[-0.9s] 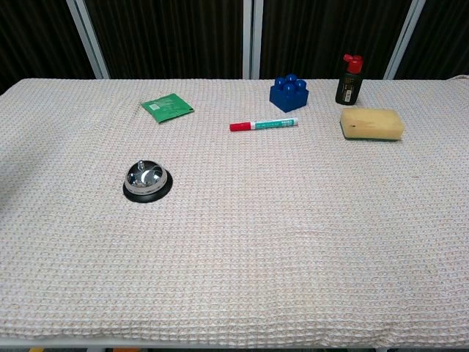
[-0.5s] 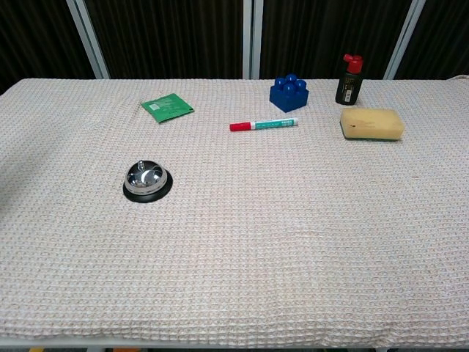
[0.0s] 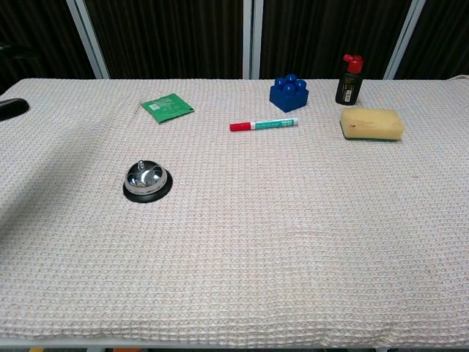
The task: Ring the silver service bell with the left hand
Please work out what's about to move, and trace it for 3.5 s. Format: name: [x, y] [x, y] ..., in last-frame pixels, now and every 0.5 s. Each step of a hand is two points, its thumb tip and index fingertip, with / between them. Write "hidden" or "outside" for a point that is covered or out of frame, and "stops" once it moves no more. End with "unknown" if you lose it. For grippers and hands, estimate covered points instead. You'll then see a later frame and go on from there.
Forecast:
left robot hand: [27, 105]/[37, 54] [134, 153]/[139, 112] [155, 177]/[156, 136] [163, 181]/[164, 139] [166, 189]/[169, 149] [166, 194]/[169, 151] [166, 196]/[169, 150] [122, 158]/[125, 111]

